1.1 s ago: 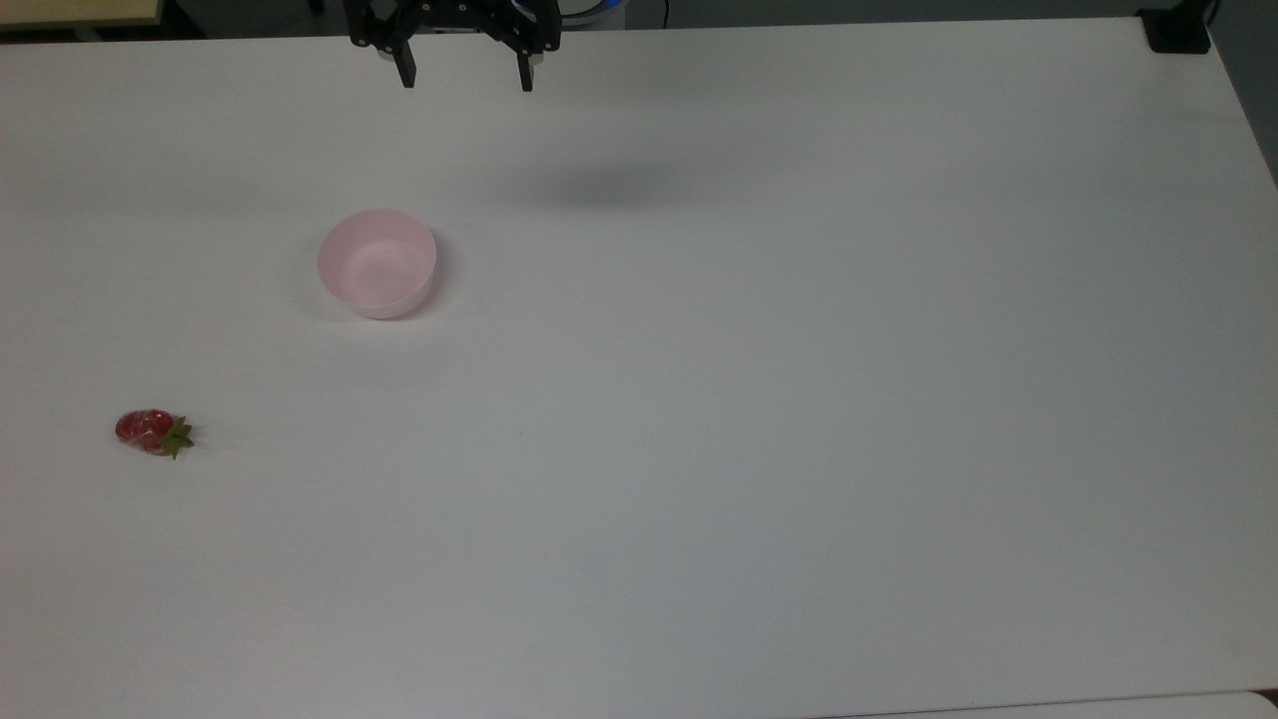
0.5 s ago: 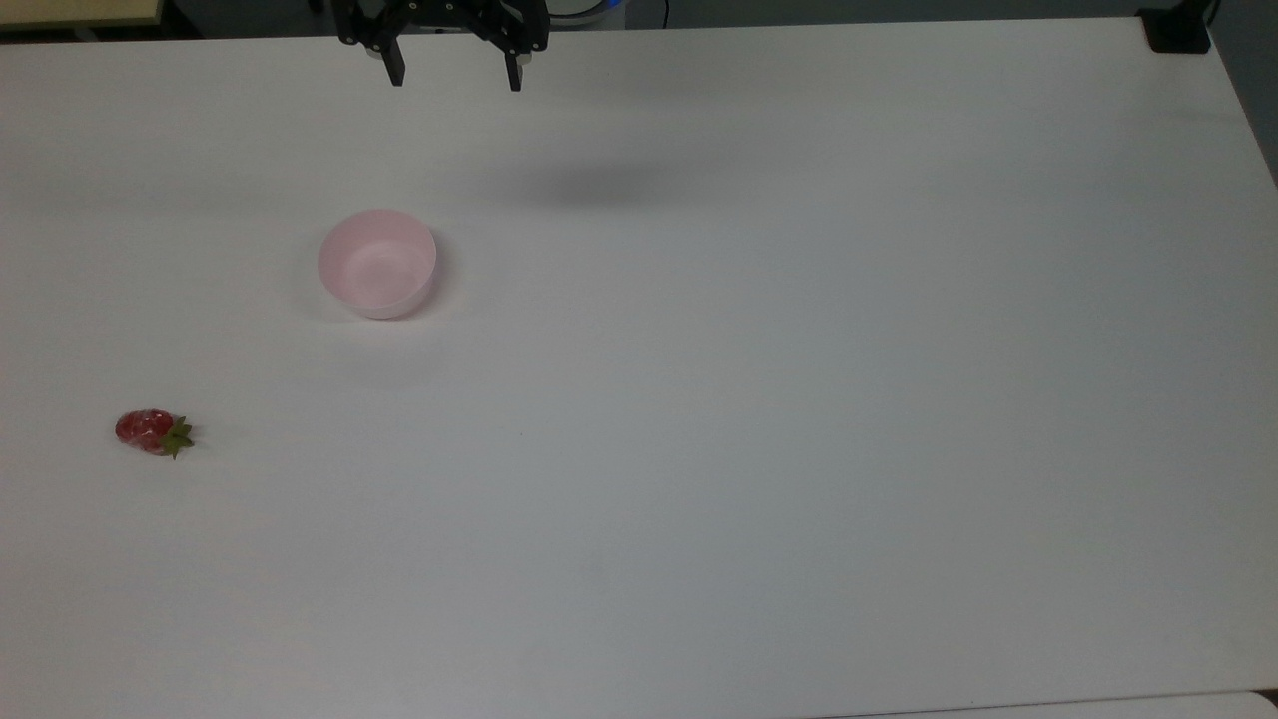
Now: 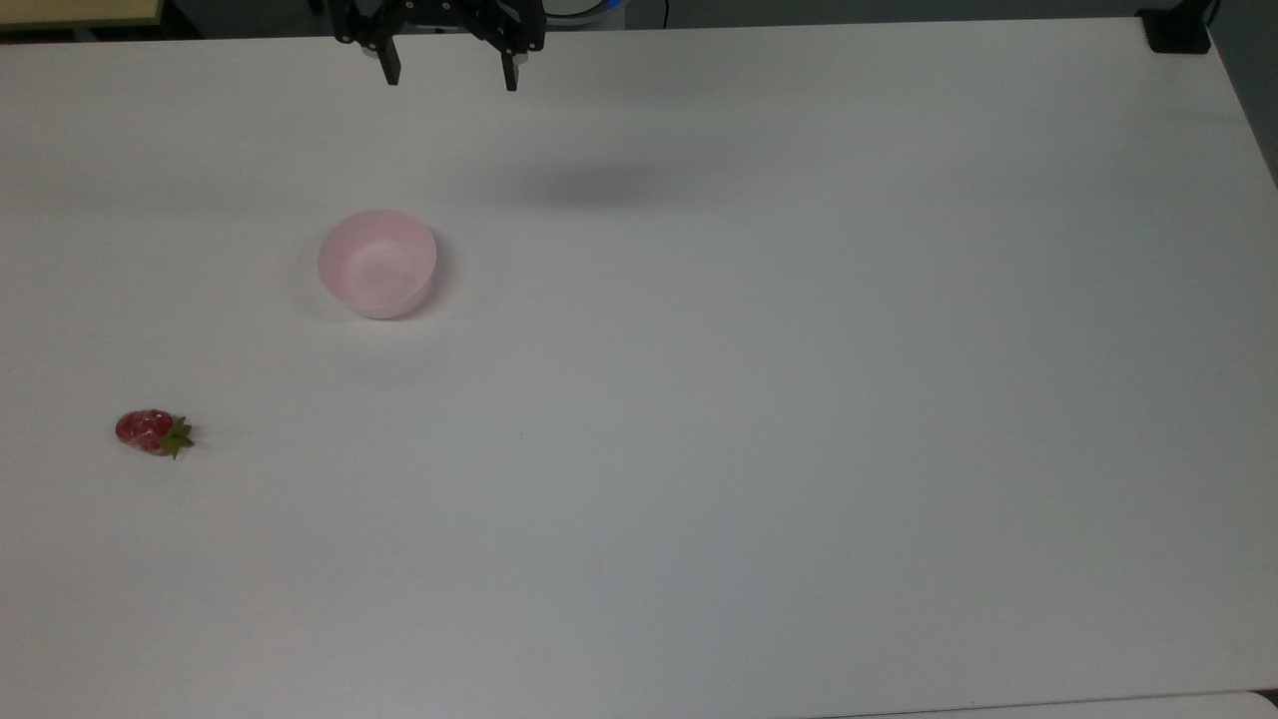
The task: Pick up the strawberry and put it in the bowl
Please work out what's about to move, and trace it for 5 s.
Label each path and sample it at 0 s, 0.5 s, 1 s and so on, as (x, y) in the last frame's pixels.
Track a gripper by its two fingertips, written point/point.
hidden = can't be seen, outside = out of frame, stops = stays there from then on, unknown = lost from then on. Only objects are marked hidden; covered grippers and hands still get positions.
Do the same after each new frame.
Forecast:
red strawberry: (154, 433) (154, 433) (154, 433) (154, 433) (154, 433) (152, 429) (140, 419) (114, 408) (122, 354) (255, 275) (343, 256)
gripper: (397, 75)/(505, 80) (303, 171)/(410, 187) (189, 335)/(248, 393) (129, 364)/(151, 436) (114, 374)/(134, 450) (116, 395)/(134, 450) (113, 410)/(126, 441) (79, 403)/(91, 436) (76, 350)/(96, 380) (230, 272)/(259, 295) (318, 260)/(349, 279)

